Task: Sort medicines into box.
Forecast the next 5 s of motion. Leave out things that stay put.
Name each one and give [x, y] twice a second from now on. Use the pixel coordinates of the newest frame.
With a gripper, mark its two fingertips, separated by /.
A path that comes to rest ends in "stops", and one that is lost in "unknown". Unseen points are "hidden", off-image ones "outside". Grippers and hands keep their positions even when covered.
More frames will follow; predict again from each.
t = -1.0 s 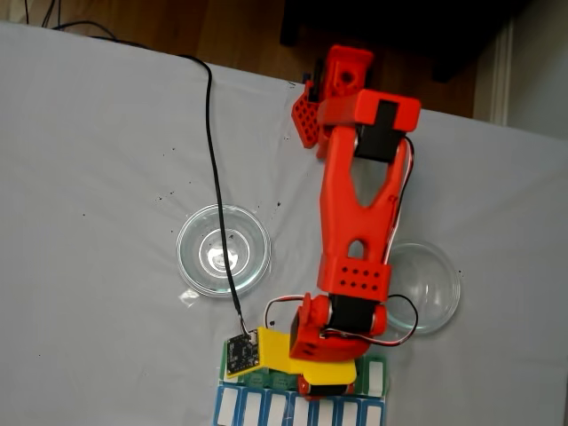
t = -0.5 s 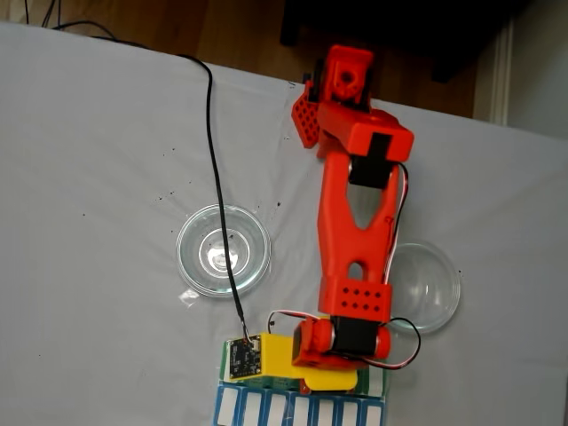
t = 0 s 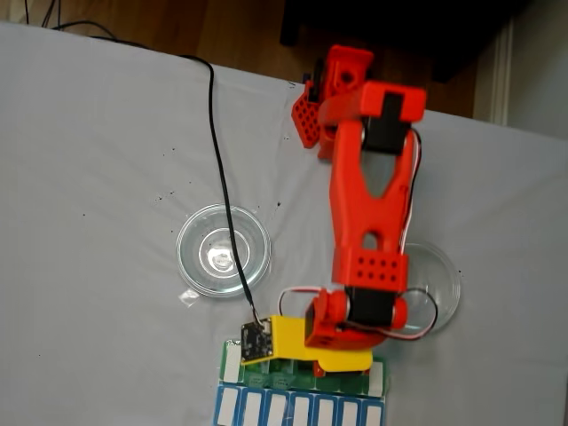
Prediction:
red and yellow robot gripper: [319, 348]/[319, 339] [293, 390]/[293, 381] [279, 364]/[279, 355] [288, 349]/[288, 340] [286, 374]/[285, 365] [273, 405]/[272, 396] [264, 385]/[264, 376] [272, 370]/[271, 361] [277, 360]/[276, 351] [272, 366]/[271, 357] [256, 354]/[255, 345]

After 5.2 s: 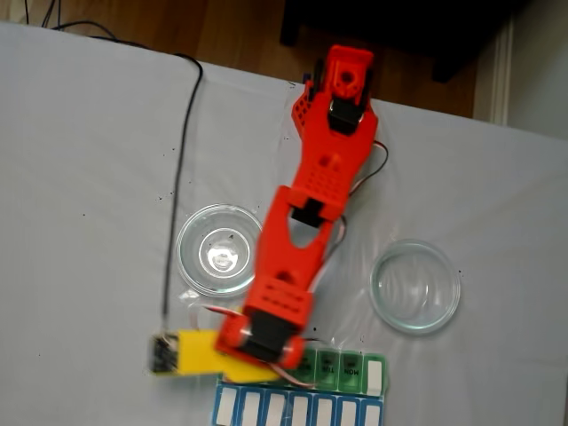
red and yellow robot gripper: [247, 344]/[246, 335] [225, 332]/[225, 323] [222, 357]/[222, 348] [311, 319]/[308, 311] [318, 278]/[314, 271] [326, 236]/[321, 231] [332, 213]/[326, 208] [333, 217]/[327, 213] [335, 220]/[329, 217] stops

